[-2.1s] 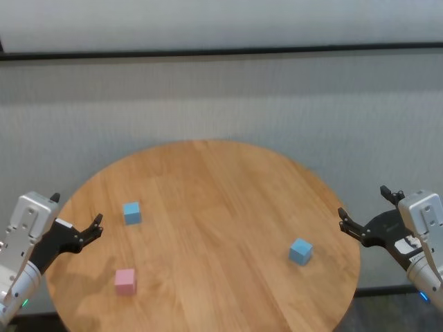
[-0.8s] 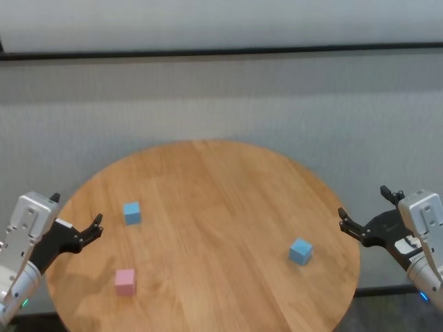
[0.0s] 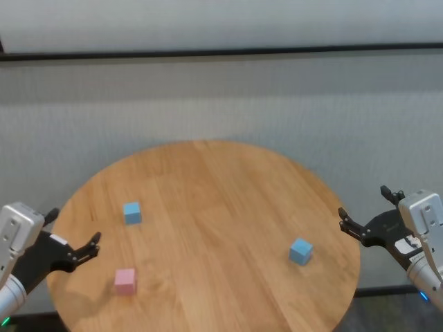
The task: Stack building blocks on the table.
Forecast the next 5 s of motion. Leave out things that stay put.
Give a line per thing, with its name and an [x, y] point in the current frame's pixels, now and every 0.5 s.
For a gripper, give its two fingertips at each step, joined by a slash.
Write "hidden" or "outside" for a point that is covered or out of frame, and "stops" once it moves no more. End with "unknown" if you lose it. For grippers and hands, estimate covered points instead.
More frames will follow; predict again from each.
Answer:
robot's left gripper: [58, 203]/[96, 226] [75, 207]/[109, 233] [86, 219]/[116, 247] [103, 230]/[130, 260] [114, 237]/[140, 268] [115, 244]/[140, 275] [115, 246]/[139, 277] [115, 244]/[140, 273] [115, 245]/[140, 272] [116, 248]/[141, 275] [117, 251]/[142, 278]

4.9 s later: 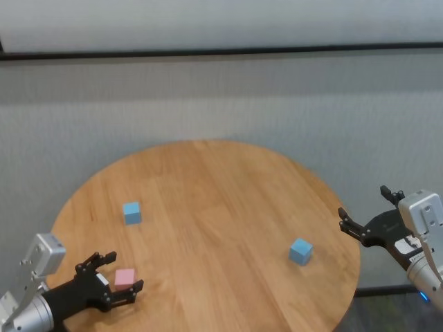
pink cube: [125, 282] [125, 282] [125, 282] [126, 282] [127, 283] [128, 277] [136, 259] [165, 245] [183, 252] [192, 254] [201, 256]
robot's left gripper: [117, 250]/[142, 277] [116, 254]/[141, 281] [117, 257]/[142, 285] [120, 260]/[143, 287] [124, 264]/[141, 284] [123, 262]/[138, 278] [135, 239]/[149, 255] [162, 227]/[175, 244] [183, 231]/[196, 249] [195, 232]/[208, 250] [201, 237]/[213, 255]

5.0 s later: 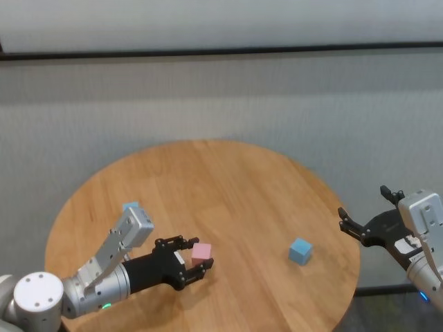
pink cube: [201, 256] [201, 259] [201, 262] stops
robot's left gripper: [201, 237]/[213, 255] [201, 243]/[214, 260] [200, 246]/[213, 263] [194, 240]/[212, 261] [169, 210]/[194, 236] [135, 189]/[164, 215] stops
robot's right gripper: [341, 209]/[379, 189] [341, 209]/[379, 189] [341, 209]/[379, 189] [341, 209]/[379, 189] [341, 209]/[379, 189] [341, 208]/[379, 189] [338, 202]/[377, 184] [325, 203]/[362, 188] [306, 214]/[339, 200] [295, 222]/[327, 205] [295, 235]/[326, 214]

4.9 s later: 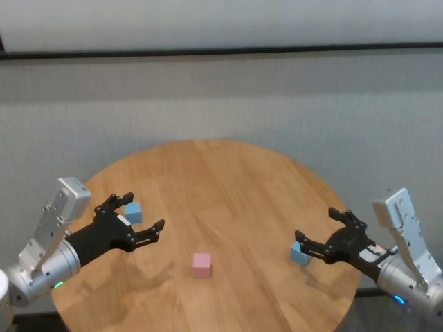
robot's right gripper: [295, 233]/[325, 212] [296, 242]/[325, 218] [298, 244]/[325, 219] [299, 246]/[325, 219] [297, 251]/[323, 225] [294, 255]/[319, 228] [290, 256]/[315, 230] [289, 256]/[313, 230] [286, 258]/[311, 231] stops

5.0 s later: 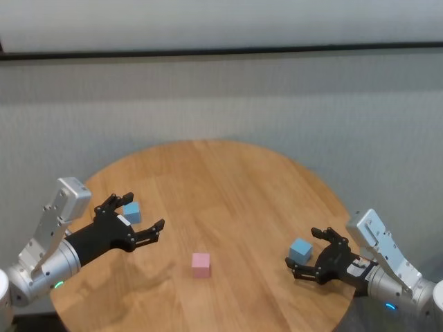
blue cube: [300, 252] [300, 252] [300, 252] [300, 251] [300, 250] [300, 247] [298, 239] [271, 224] [240, 233] [219, 243] [212, 252]
robot's right gripper: [286, 260]/[310, 233] [286, 261]/[310, 235] [287, 261]/[311, 235] [290, 258]/[310, 236] [295, 257]/[308, 243] [297, 254]/[307, 244] [292, 244]/[301, 235] [266, 233]/[276, 223] [234, 242]/[244, 231] [214, 253]/[224, 241] [208, 261]/[217, 249]

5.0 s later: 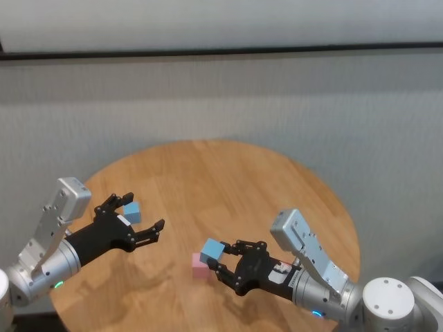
blue cube: [212, 252] [209, 257] [207, 255] [207, 255] [205, 256] stops
robot's right gripper: [208, 261]/[217, 249] [205, 264]/[214, 252] [203, 263]/[212, 251] [203, 264]/[212, 252] [201, 264]/[210, 252] [200, 264]/[209, 252] [199, 264]/[210, 251] [199, 263]/[216, 241] [208, 243]/[233, 215] [243, 220]/[272, 195] [265, 221]/[295, 199]

